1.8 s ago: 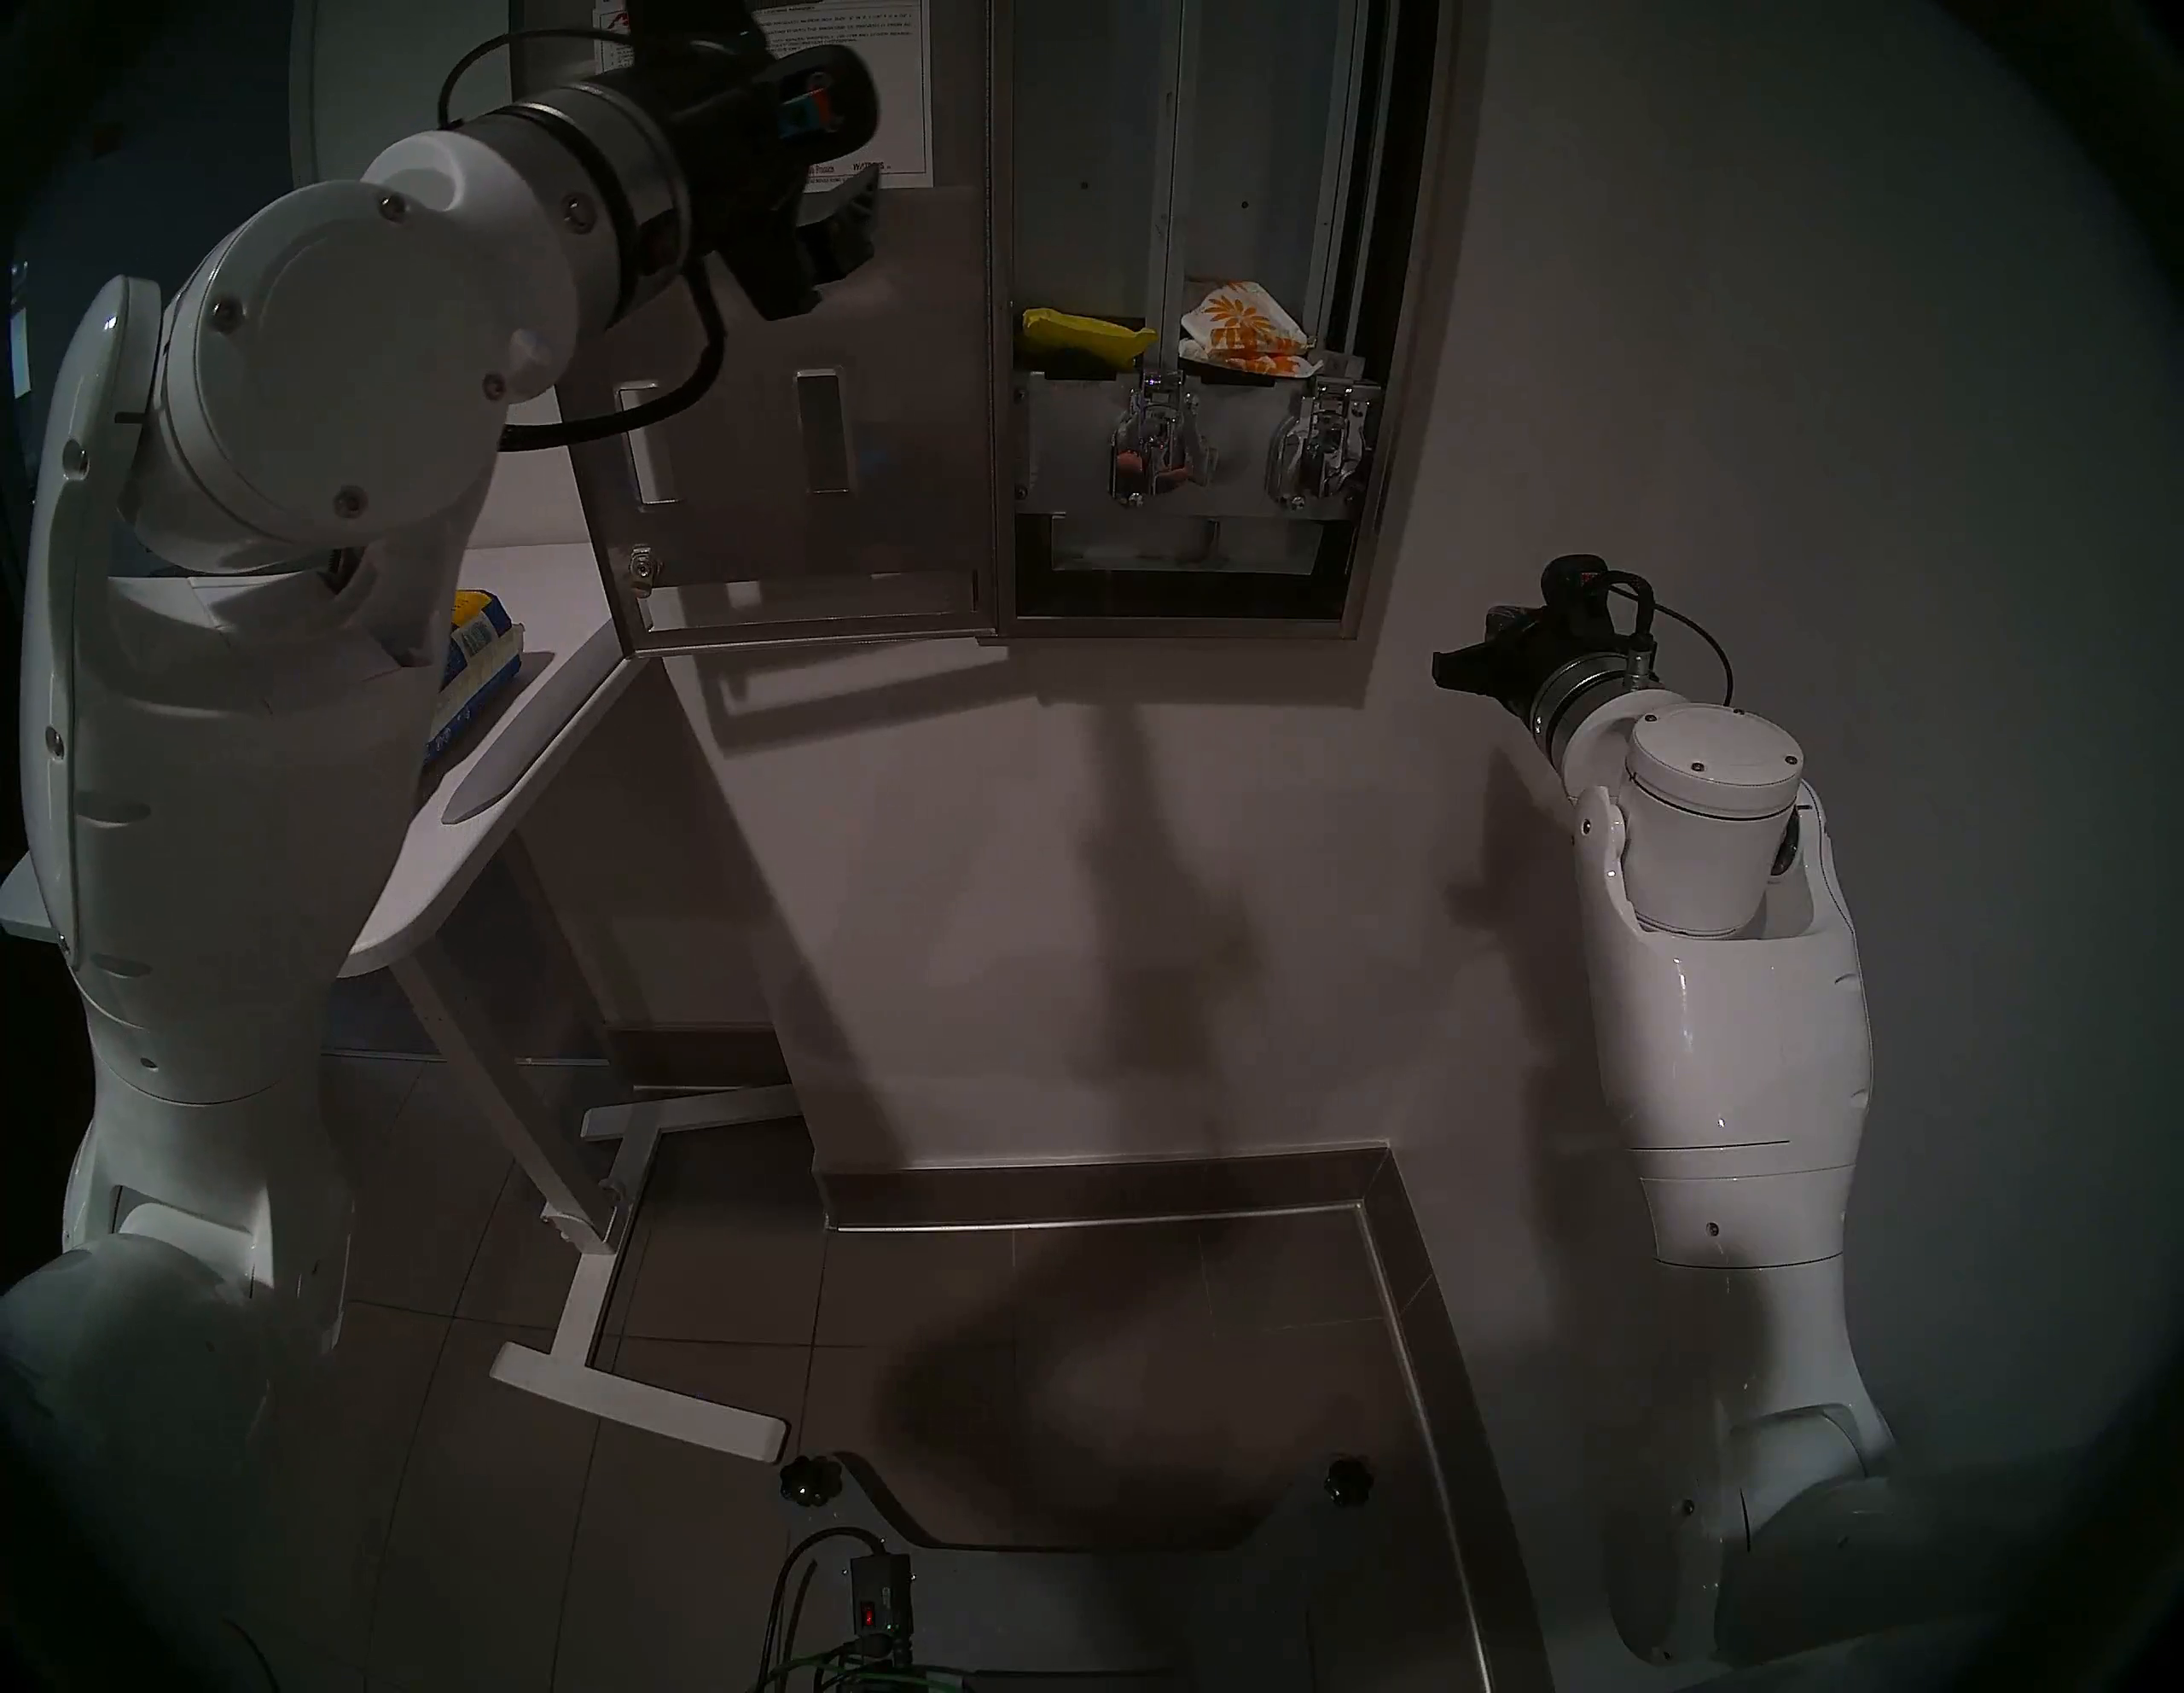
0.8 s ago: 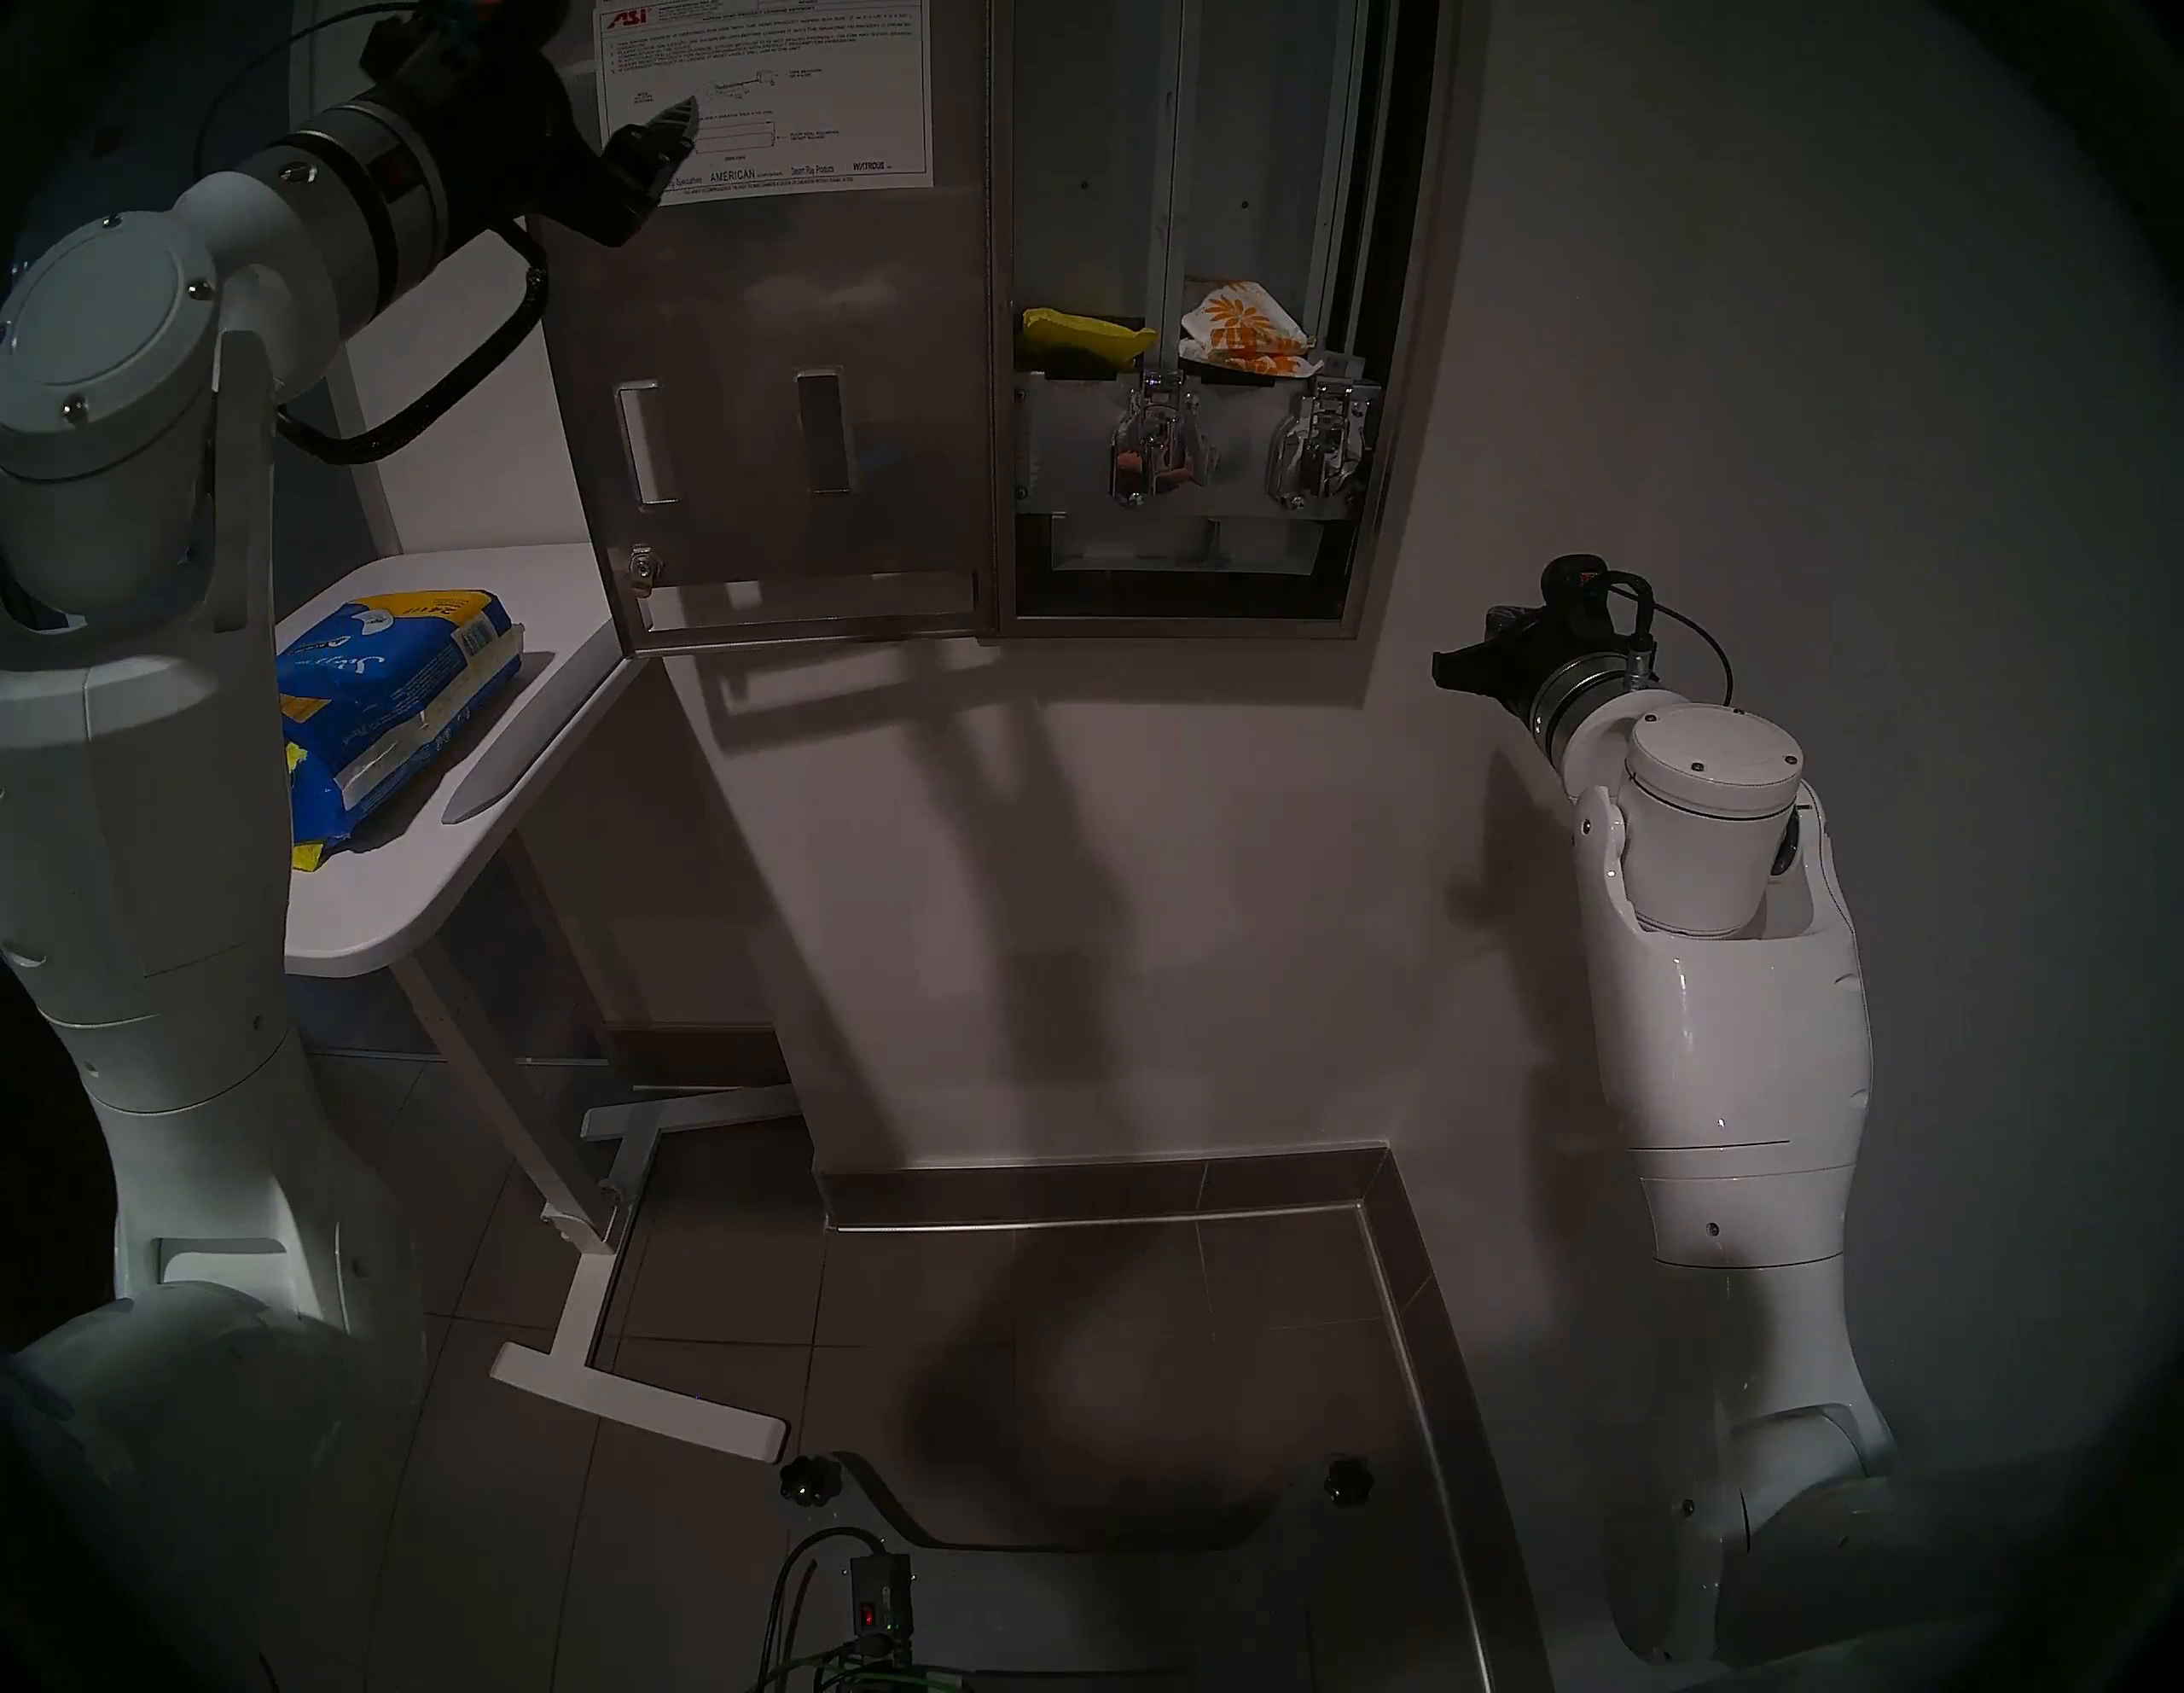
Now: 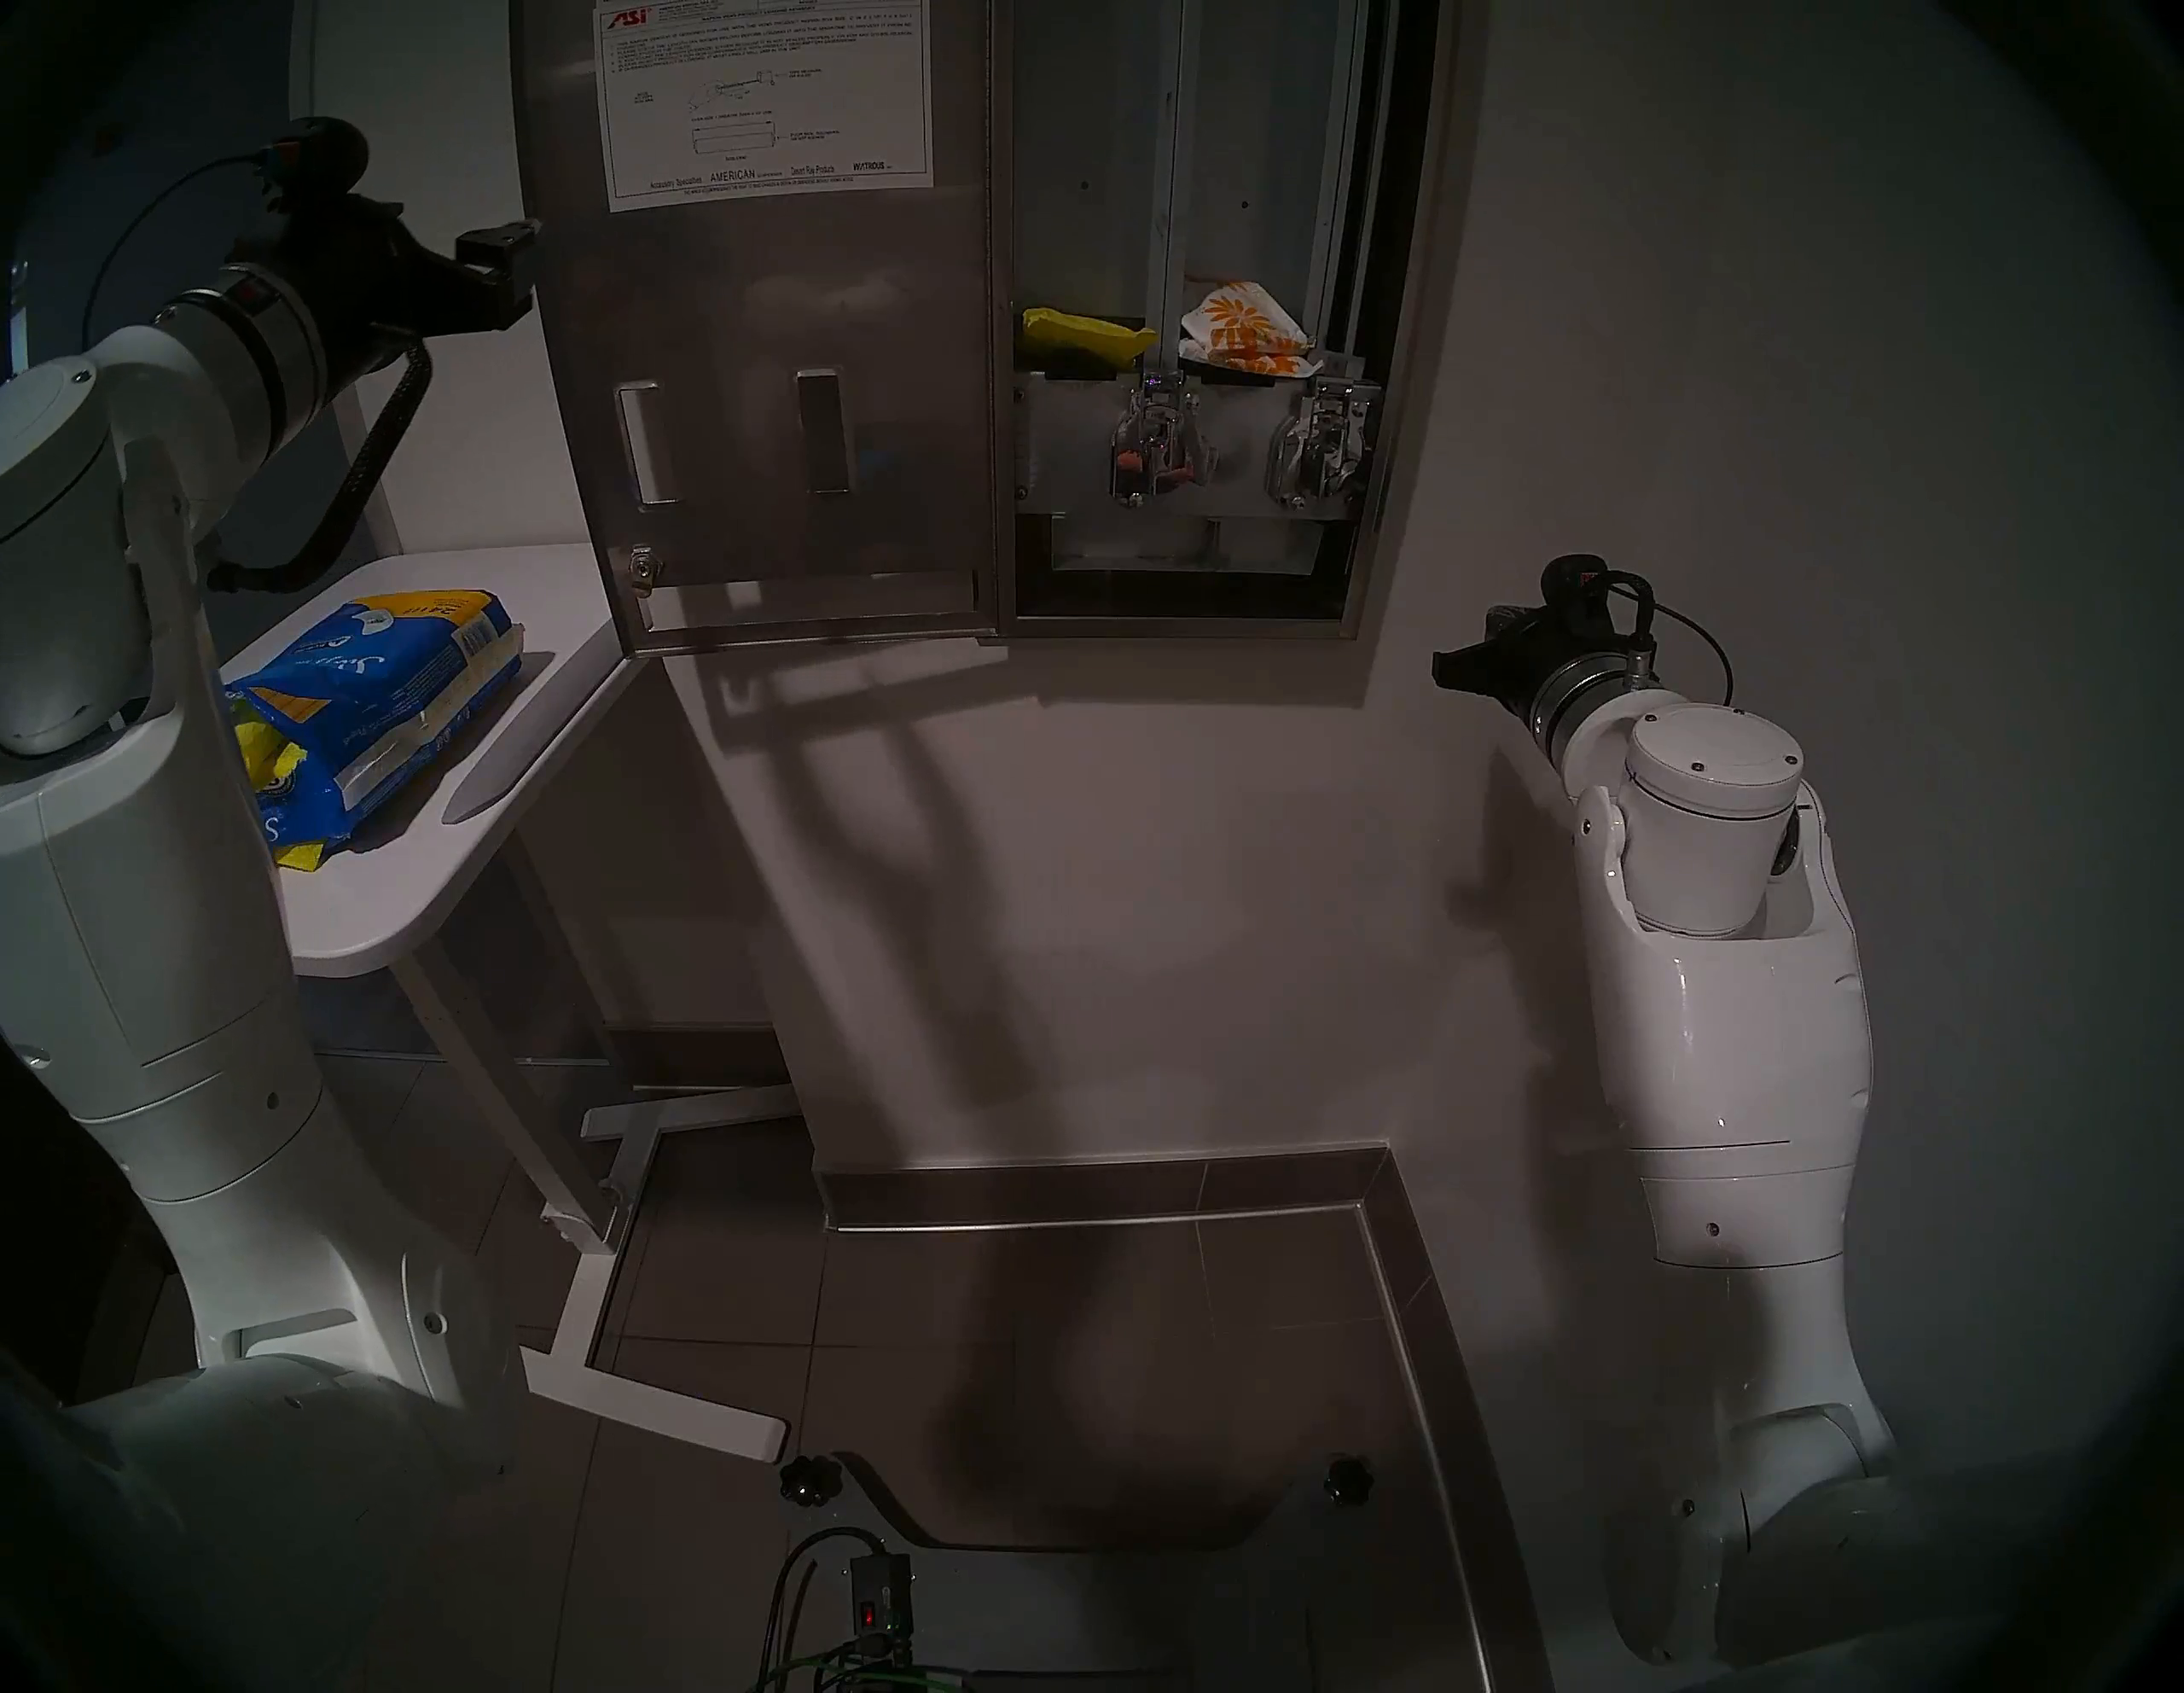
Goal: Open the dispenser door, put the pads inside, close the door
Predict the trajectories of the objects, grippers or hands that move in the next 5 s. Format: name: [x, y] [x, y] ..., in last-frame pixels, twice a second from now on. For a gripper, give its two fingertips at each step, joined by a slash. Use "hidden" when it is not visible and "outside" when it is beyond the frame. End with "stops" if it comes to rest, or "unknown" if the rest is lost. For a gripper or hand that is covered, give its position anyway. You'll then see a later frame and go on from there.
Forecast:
robot's left gripper: [364, 231]/[489, 240] [328, 294]/[332, 294] [274, 357]/[278, 358] [271, 368]/[274, 370] [324, 361]/[326, 364] [408, 340]/[410, 345] [413, 341]/[415, 345] [498, 327]/[499, 331] [496, 294]/[497, 298] [499, 283]/[501, 288] [511, 282]/[513, 287]

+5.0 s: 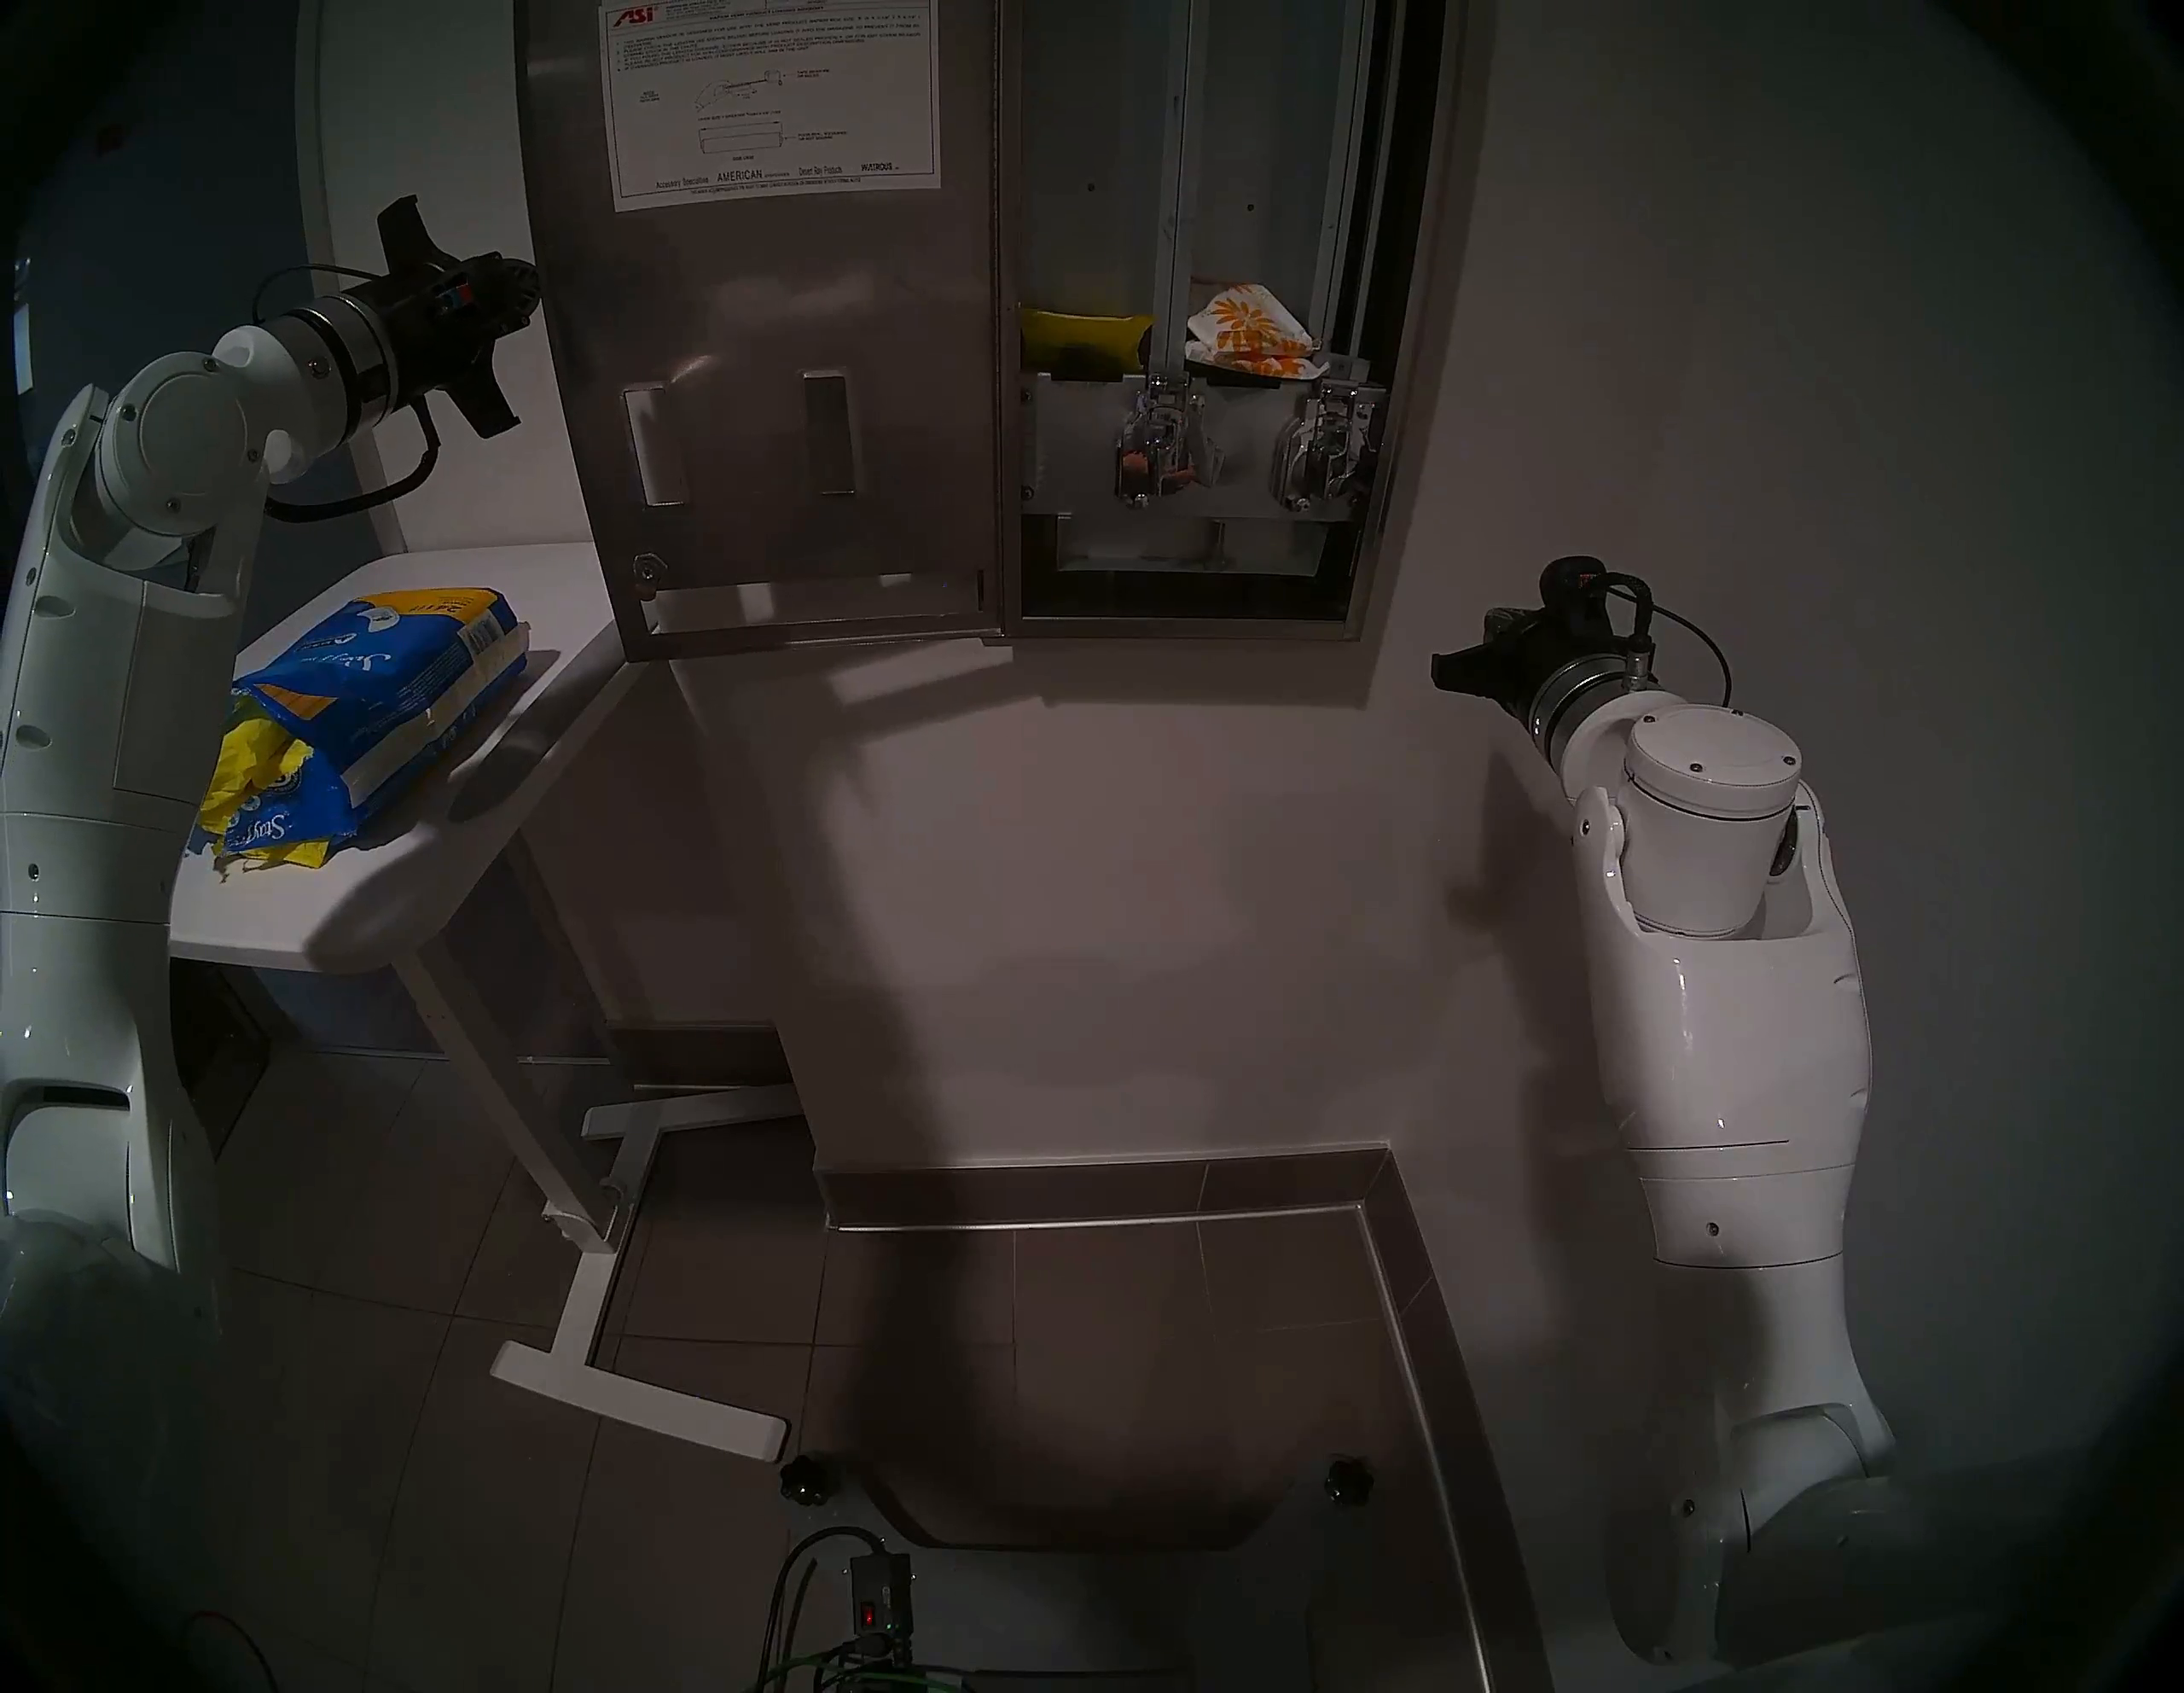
robot's left gripper: [511, 282]/[513, 287] [517, 281]/[519, 286] [519, 280]/[522, 284] [521, 278]/[523, 283] [522, 278]/[524, 282] [539, 261]/[542, 265] [913, 172]/[952, 324] [1473, 58]/[1495, 310] outside/[1770, 193] outside/[1761, 176] outside/[1507, 140]

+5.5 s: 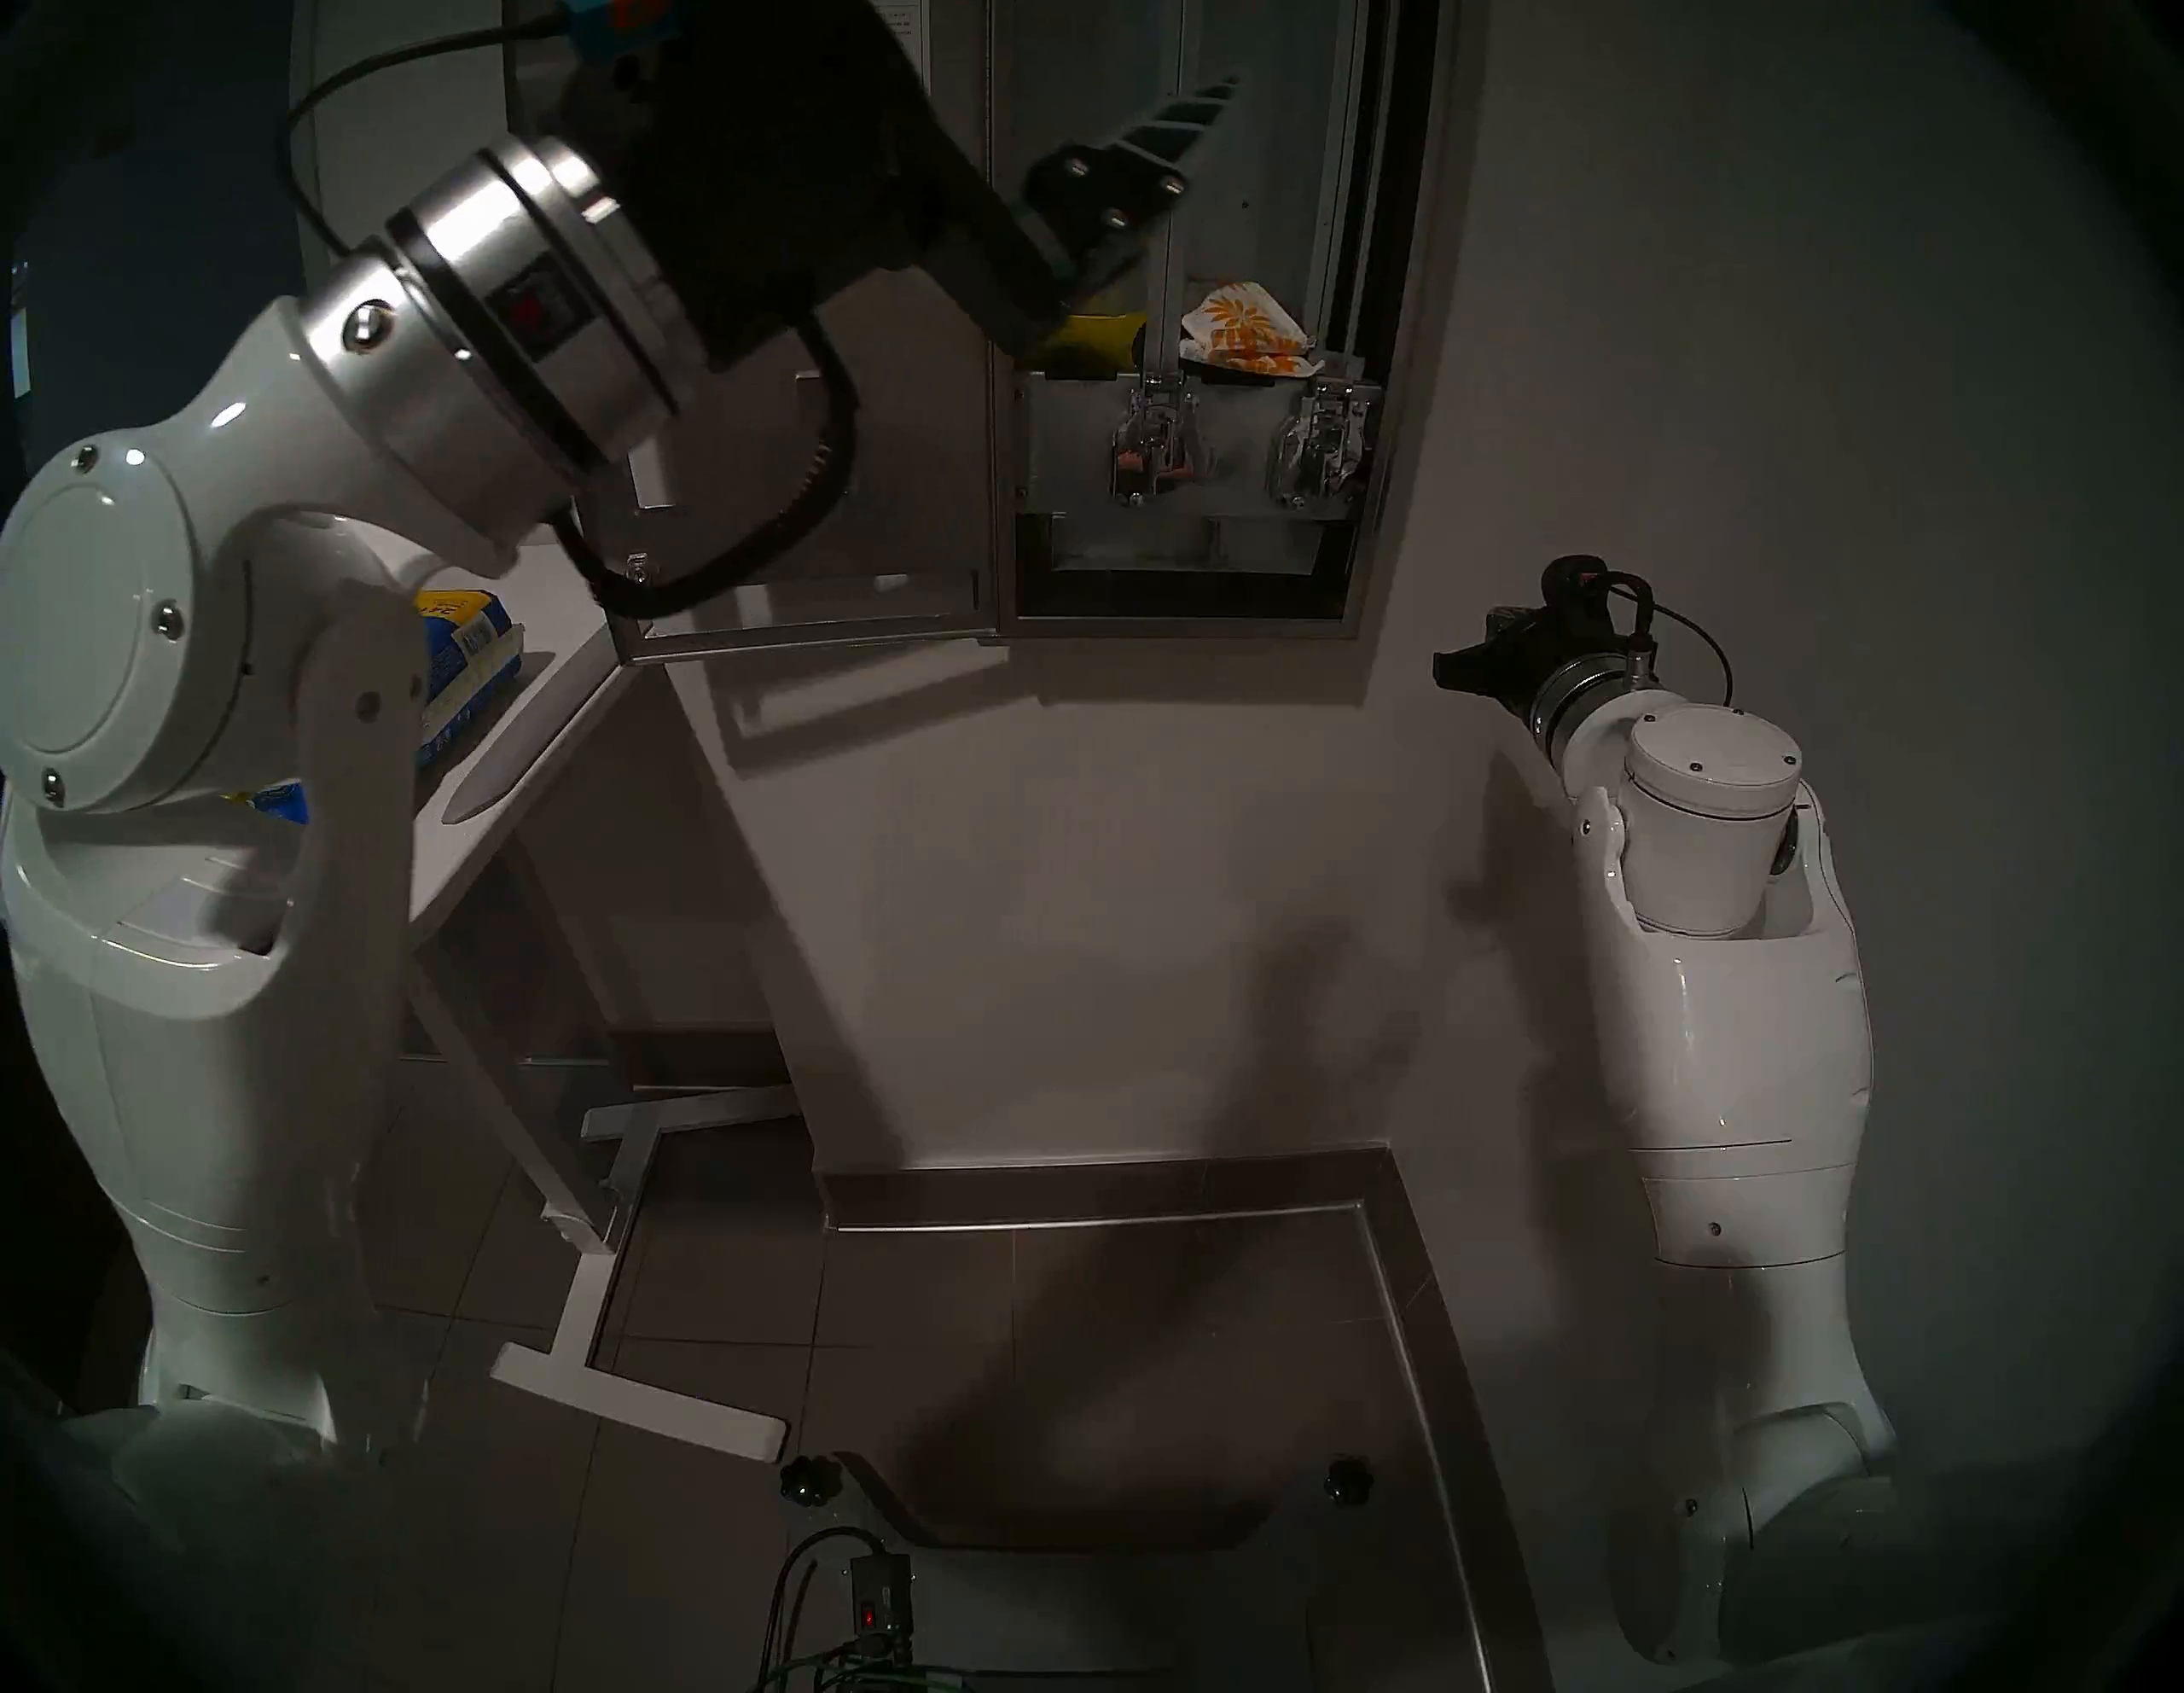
robot's left gripper: outside/[1126, 115] outside outside outside/[515, 92] [241, 366]/[308, 412] [192, 567]/[263, 599] [247, 576]/[311, 605] [299, 542]/[362, 569] [362, 475]/[431, 508] [379, 463]/[450, 490] [373, 431]/[444, 451]

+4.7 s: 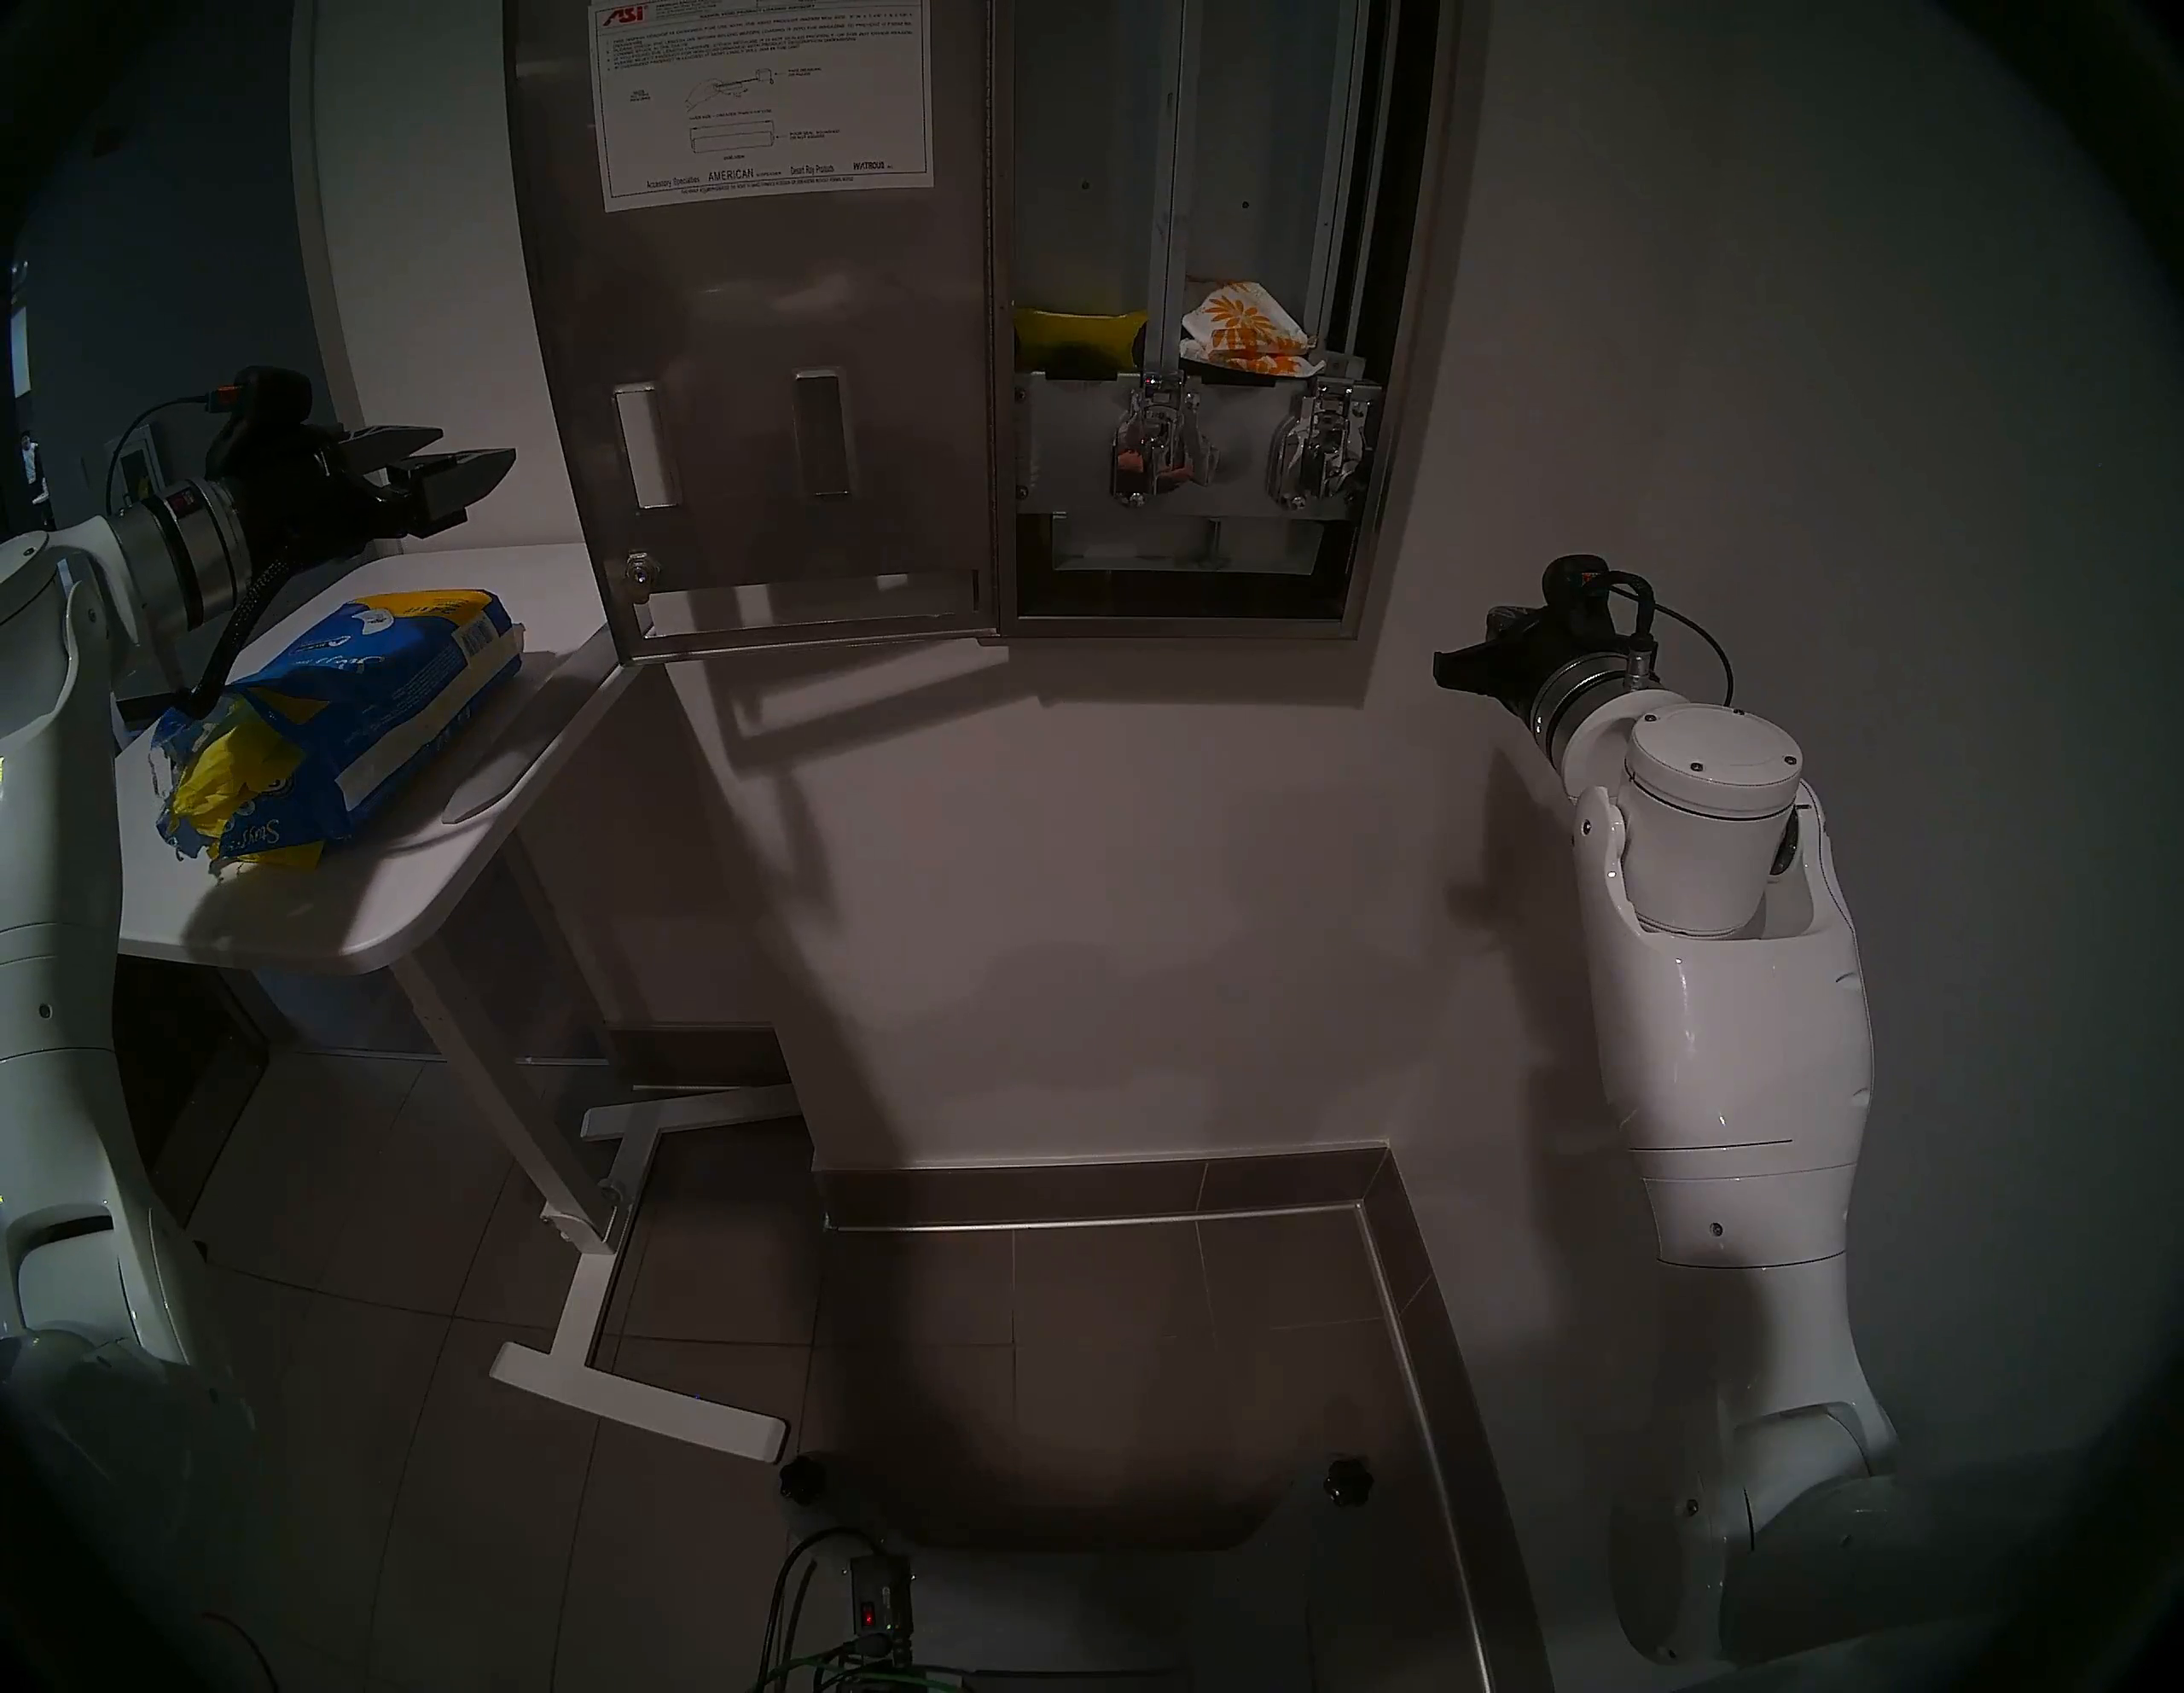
stainless steel dispenser door: [771, 304] [771, 304] [771, 304] [771, 304] [769, 306] [763, 309] [775, 327] [818, 344] [984, 359] [1160, 343] [1218, 315]
robot's left gripper: [379, 445]/[450, 467] [357, 428]/[428, 446] [416, 434]/[481, 450] [472, 391]/[532, 404] [531, 374]/[588, 388] [544, 321]/[587, 340] [547, 196]/[550, 213] [631, 90]/[628, 71] [755, 15]/outside [849, 50]/[866, 37] [953, 265]/[956, 267]

